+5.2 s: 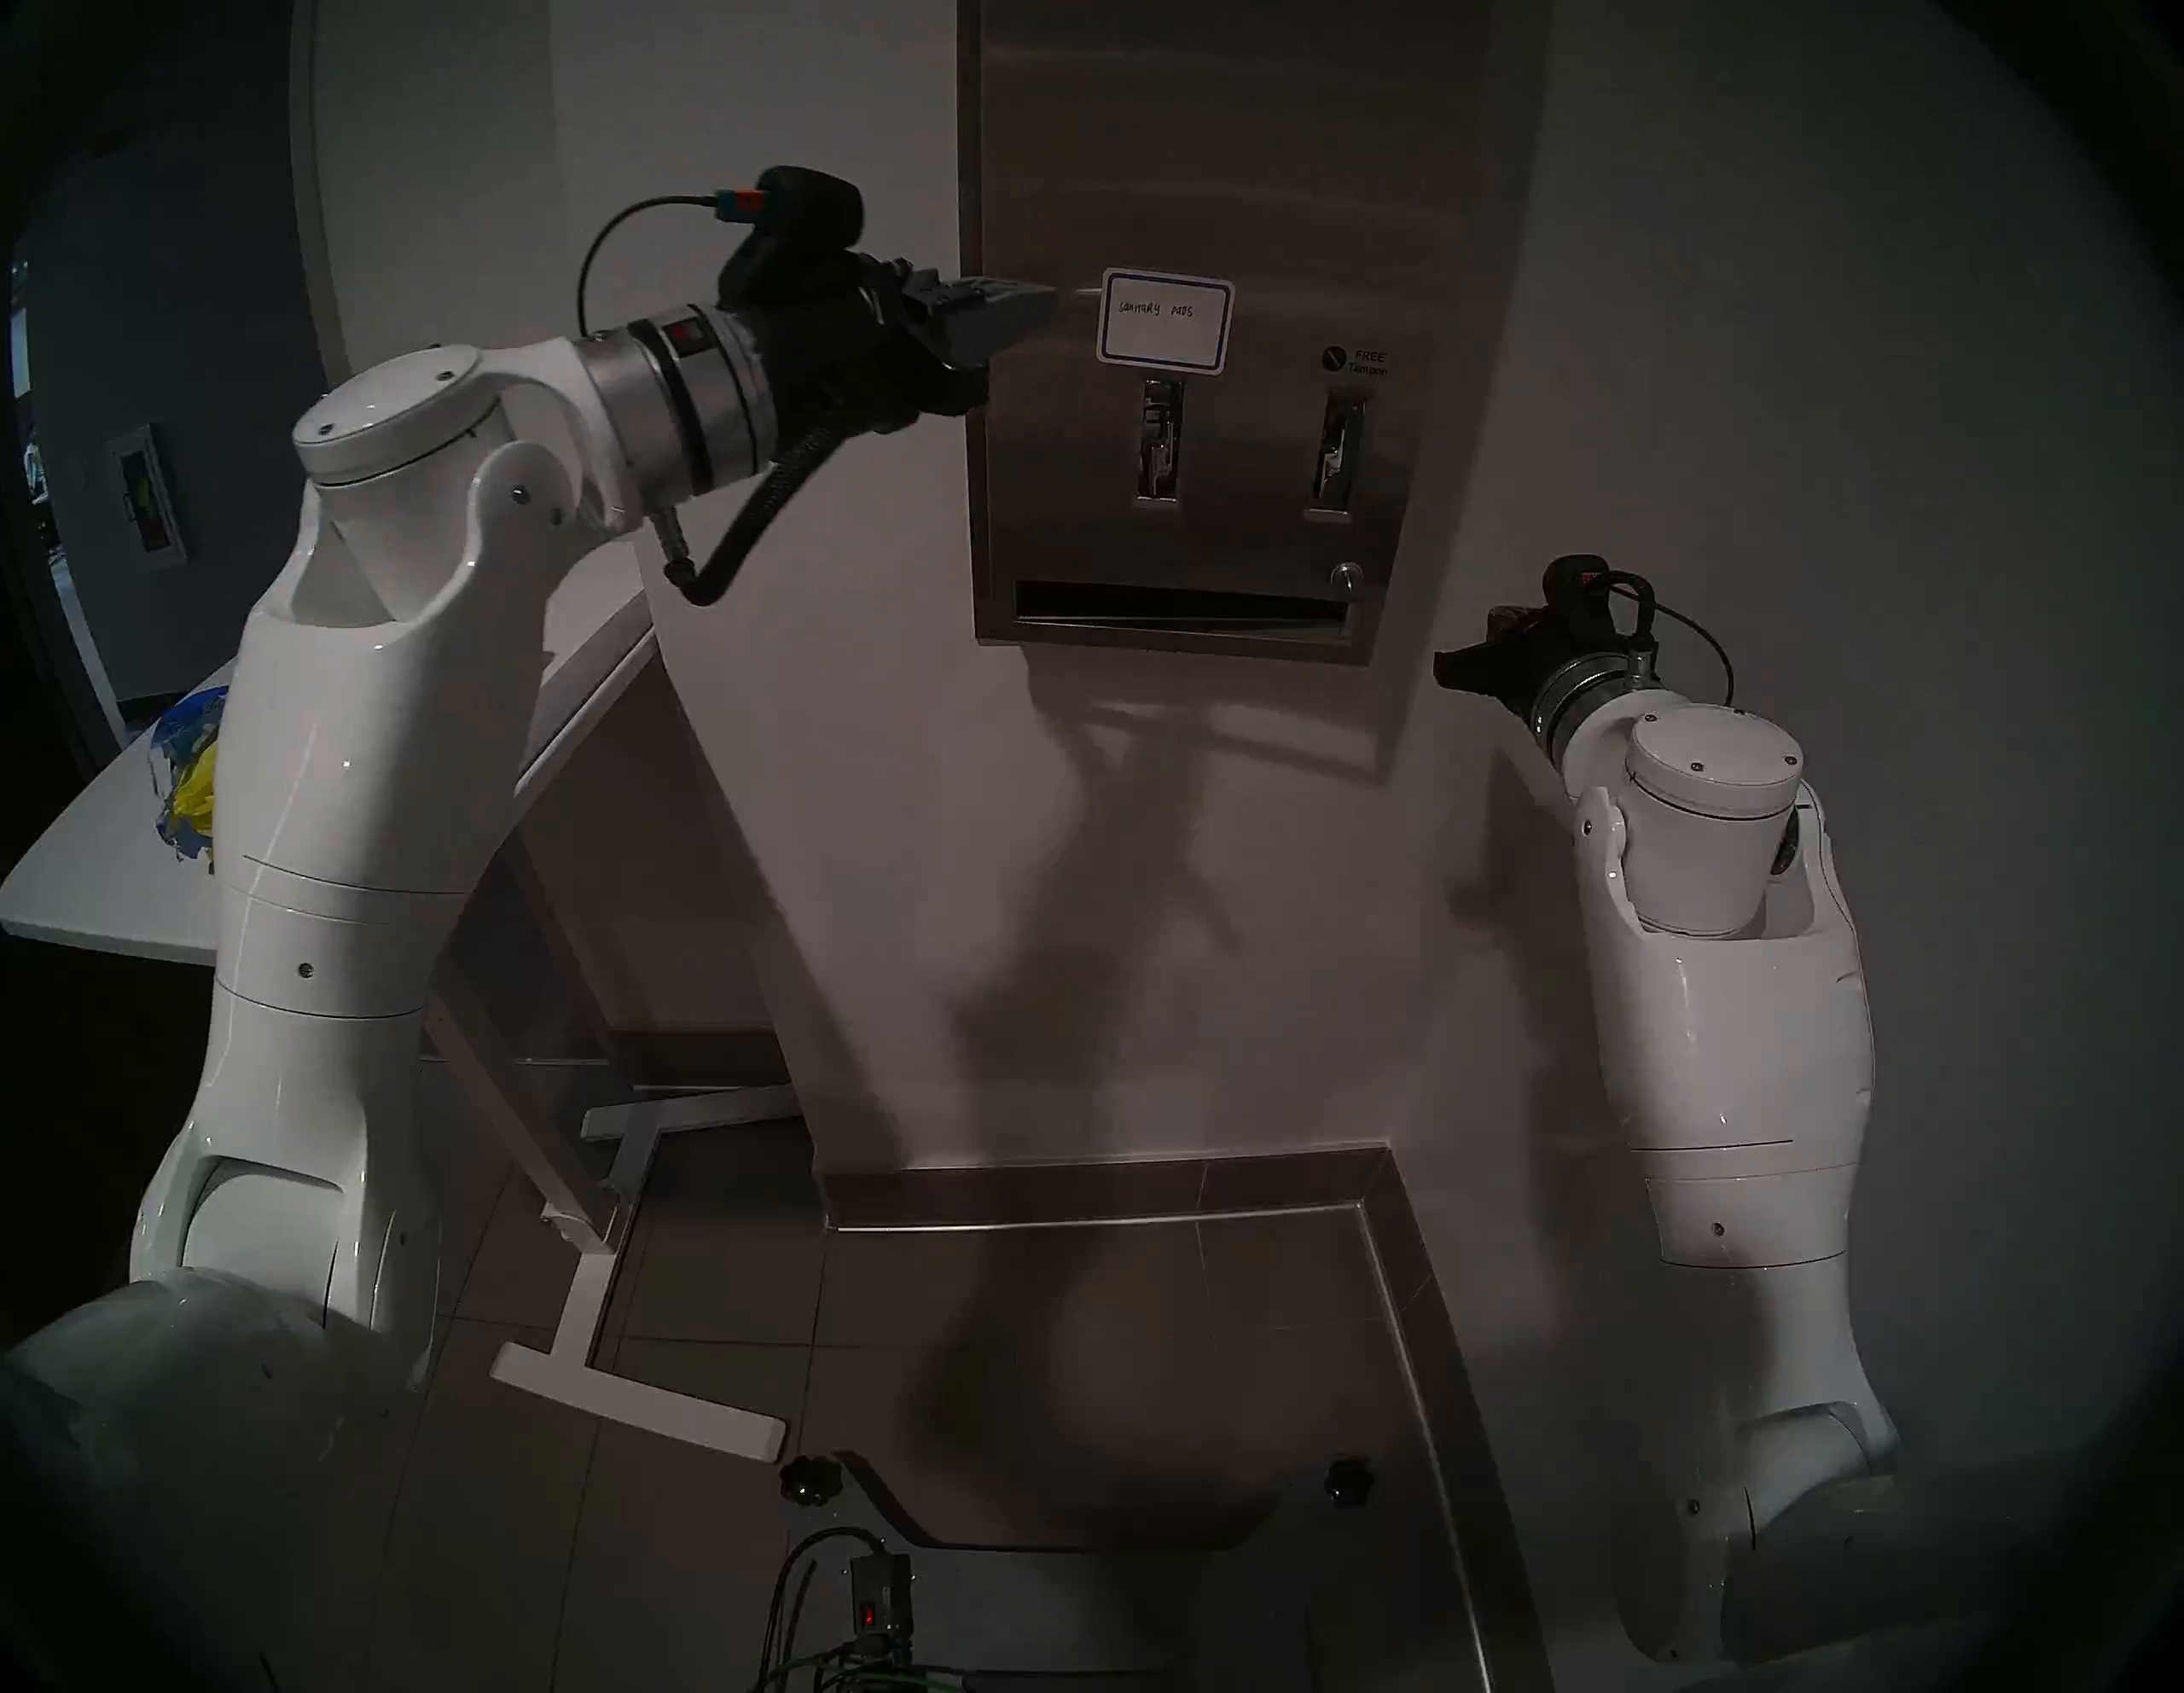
robot's left gripper: [982, 305]/[985, 306] [1031, 322]/[1035, 324] [994, 354]/[997, 356] [1047, 351]/[1051, 353] [1106, 342]/[1109, 343] [1199, 287]/[1203, 289] [1238, 265]/[1242, 267] [1245, 246]/[1249, 248] [1252, 236]/[1256, 237] [1260, 184]/[1264, 185] [1049, 49]/[1054, 49]

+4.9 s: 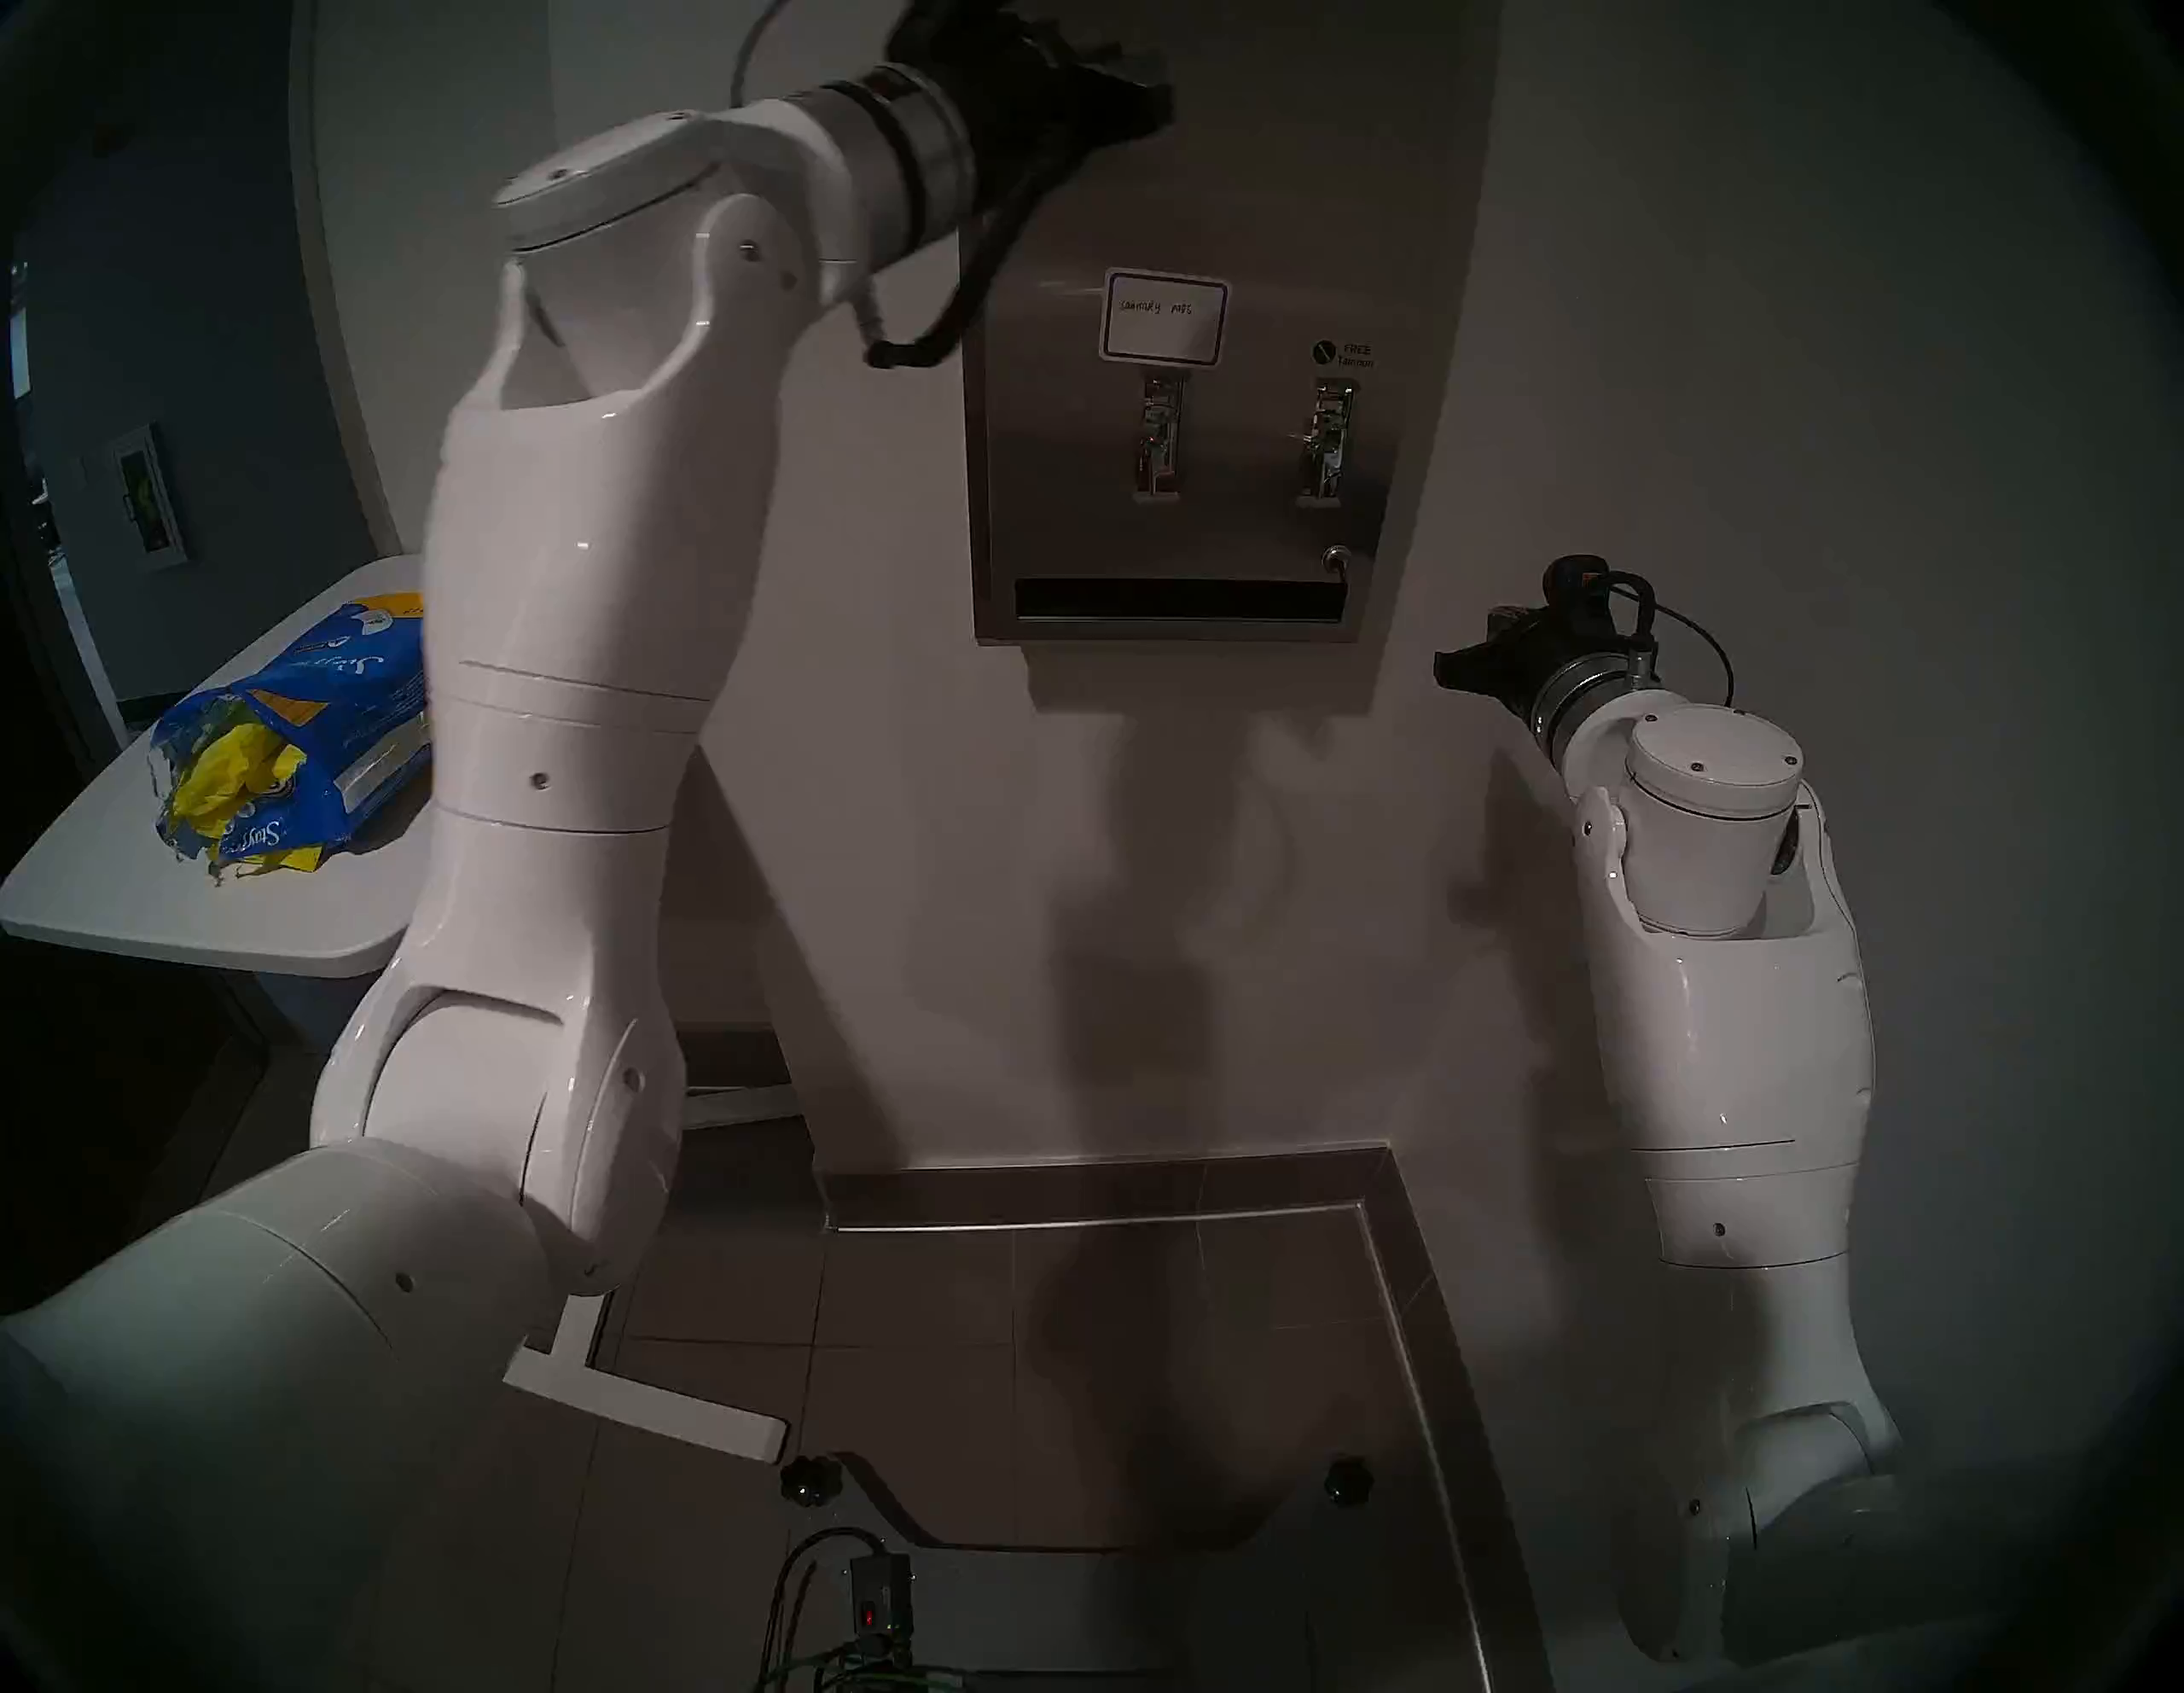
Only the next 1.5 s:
robot's left gripper: [1127, 69]/[1132, 69] [803, 111]/[808, 111] [657, 338]/[678, 336] [624, 425]/[669, 424]

